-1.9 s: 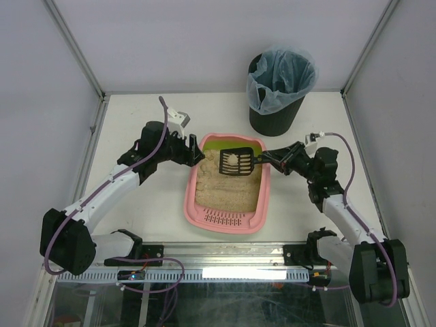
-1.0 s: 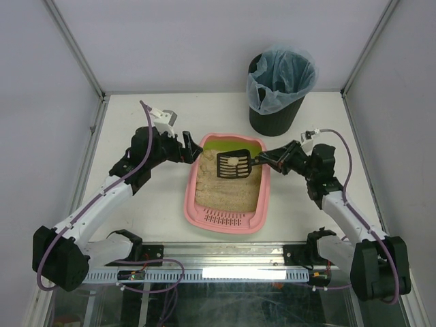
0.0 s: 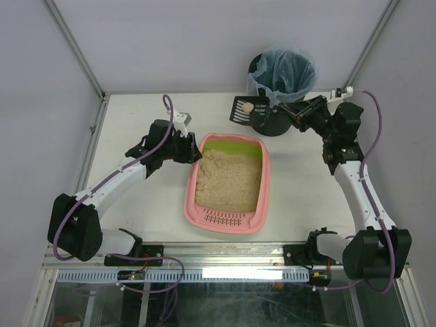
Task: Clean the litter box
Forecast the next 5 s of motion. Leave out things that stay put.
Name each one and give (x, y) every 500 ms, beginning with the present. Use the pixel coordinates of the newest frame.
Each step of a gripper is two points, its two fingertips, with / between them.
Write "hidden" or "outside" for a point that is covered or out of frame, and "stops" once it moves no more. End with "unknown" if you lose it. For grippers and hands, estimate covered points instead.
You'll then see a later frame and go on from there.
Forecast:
black slotted litter scoop: (255, 110) (286, 82) (306, 68) (295, 67) (277, 82) (255, 126) (240, 158) (235, 157) (227, 161) (224, 166) (232, 170)
beige litter clump: (247, 107) (281, 79) (300, 67) hidden hidden hidden hidden hidden hidden hidden hidden
robot's right gripper: (281, 104)/(281, 105) (315, 76)/(315, 78) (326, 61)/(327, 62) (312, 55)/(314, 55) (305, 69)/(307, 69) (252, 131)/(254, 131) (249, 142)/(250, 142) (240, 141)/(242, 142) (227, 147)/(228, 147) (231, 155)/(233, 155) (245, 156)/(246, 156)

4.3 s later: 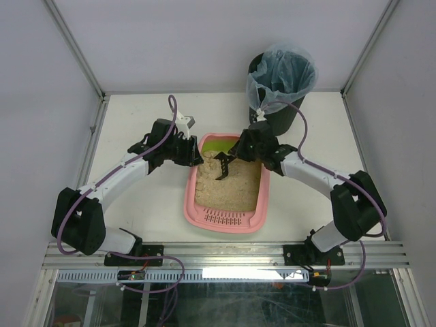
black slotted litter scoop: (222, 164) (228, 170) (238, 168) (244, 165) (243, 161) (239, 162) (234, 164) (238, 149) (245, 128) (271, 94) (300, 70)
beige litter clump: (214, 165) (219, 170) (229, 168) (234, 163) (235, 158) (231, 158) (227, 158) (231, 146) (236, 131) (263, 96) (293, 73)
robot's right gripper: (229, 152)/(231, 152) (239, 157)/(240, 158) (256, 156)/(257, 157) (265, 155)/(265, 156) (263, 151)/(263, 152) (261, 149)/(261, 150) (258, 153)/(258, 154) (257, 150)/(257, 150) (263, 130)/(263, 131) (302, 75)/(302, 77) (326, 65)/(327, 66)

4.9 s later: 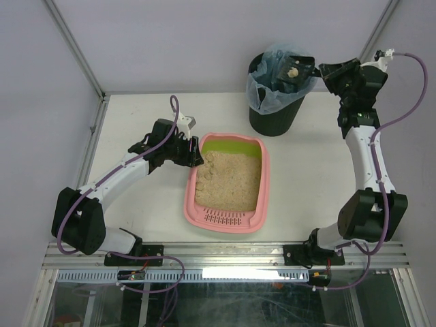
black slotted litter scoop: (300, 70) (300, 70) (299, 72) (300, 70) (274, 99) (245, 148) (234, 166) (219, 167) (219, 171) (226, 172) (237, 165)
robot's right gripper: (323, 66)/(324, 67) (317, 60)/(320, 61) (301, 57)/(304, 57) (304, 55)/(306, 55) (297, 82)/(299, 82) (250, 145)/(252, 145) (245, 150)/(247, 150) (224, 154)/(226, 154) (226, 158)/(227, 159) (241, 159)/(242, 160) (251, 152)/(252, 153)

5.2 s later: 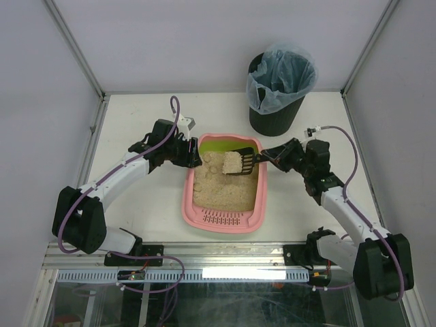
black slotted litter scoop: (244, 161) (242, 160) (240, 159) (238, 157) (234, 157) (234, 157) (232, 162) (226, 163) (218, 166) (223, 171) (223, 172)
robot's right gripper: (262, 151)/(263, 152) (263, 150)/(263, 151) (262, 149)/(262, 150) (260, 147)/(260, 148) (255, 146)/(255, 147) (252, 145)/(253, 146) (242, 147)/(244, 147) (233, 148)/(235, 148) (227, 153)/(228, 153) (236, 157)/(237, 158) (236, 158)/(237, 159)

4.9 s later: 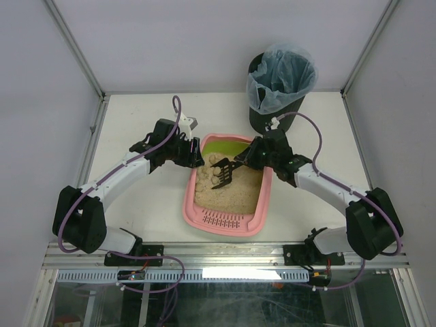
black slotted litter scoop: (223, 172) (221, 171) (221, 171) (232, 169) (239, 170) (241, 170) (244, 166) (246, 165) (245, 164) (241, 165) (241, 158)
beige litter clump: (217, 171) (214, 170) (215, 170) (226, 167) (232, 167) (233, 167) (236, 162) (236, 160) (237, 161) (237, 162) (231, 158)
beige litter clump: (215, 180) (213, 178) (214, 179) (223, 177) (229, 177) (229, 176) (232, 170) (233, 169) (234, 169) (231, 173) (231, 168)
robot's right gripper: (236, 158)/(238, 159) (232, 157)/(233, 157) (232, 156)/(233, 157) (243, 150)/(245, 151) (261, 154)/(262, 155) (260, 158)/(261, 160) (263, 157)/(264, 158) (267, 156)/(267, 157) (267, 154)/(267, 155) (266, 153)/(266, 154) (260, 151)/(260, 151)

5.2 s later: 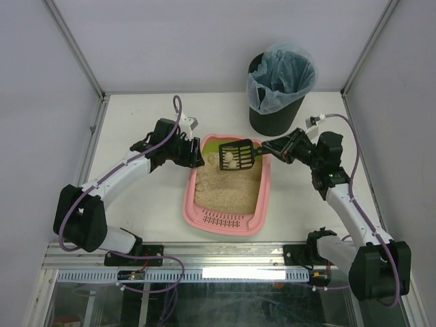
black slotted litter scoop: (242, 154) (272, 98) (297, 75) (298, 70) (294, 83) (270, 120) (245, 158) (226, 164) (221, 167) (223, 171) (227, 172)
beige litter clump: (228, 156) (258, 96) (285, 74) (284, 80) hidden hidden hidden hidden hidden hidden hidden
beige litter clump: (232, 164) (259, 105) (286, 82) hidden hidden hidden hidden hidden hidden hidden hidden
robot's right gripper: (263, 143)/(263, 144) (293, 90)/(293, 91) (323, 68)/(324, 70) (299, 62)/(301, 62) (303, 55)/(305, 54) (260, 107)/(261, 108) (245, 148)/(247, 148) (234, 146)/(236, 146) (226, 152)/(227, 153) (234, 156)/(235, 156) (244, 158)/(245, 159)

